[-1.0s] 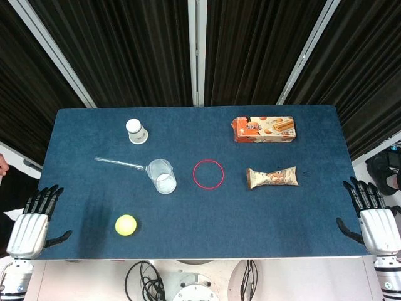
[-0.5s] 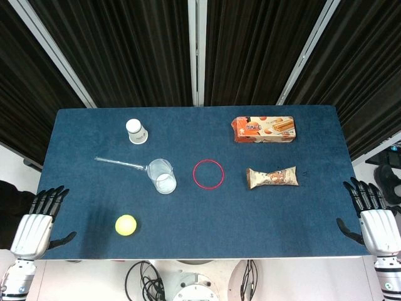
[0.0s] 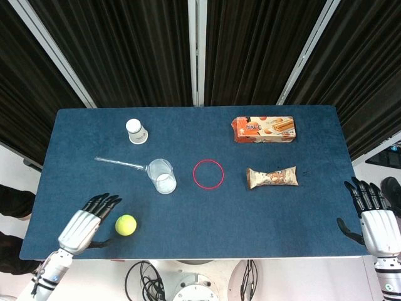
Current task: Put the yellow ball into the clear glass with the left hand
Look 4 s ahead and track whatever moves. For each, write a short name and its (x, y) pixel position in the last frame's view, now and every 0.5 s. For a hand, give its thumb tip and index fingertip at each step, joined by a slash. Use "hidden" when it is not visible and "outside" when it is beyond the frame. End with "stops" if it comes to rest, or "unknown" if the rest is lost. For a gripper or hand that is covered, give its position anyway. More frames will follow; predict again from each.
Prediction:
yellow tennis ball: (126, 225) (126, 225) (125, 224) (126, 194) (147, 172) (165, 166) (162, 164) (164, 175) (164, 179)
left robot hand: (111, 240)/(122, 199) (132, 238)/(144, 204) (128, 235)/(136, 214) (133, 204)/(137, 184) (155, 183)/(159, 163) (172, 177)/(177, 158) (168, 176)/(174, 156) (159, 174)/(166, 153) (90, 198)/(90, 171)
right robot hand: (338, 218)/(345, 182) (347, 218)/(356, 181) (349, 218)/(358, 181) (348, 217)/(357, 180) (347, 215)/(357, 178) (348, 215)/(358, 177) (349, 215)/(359, 177) (350, 214)/(360, 177) (345, 214)/(354, 178)

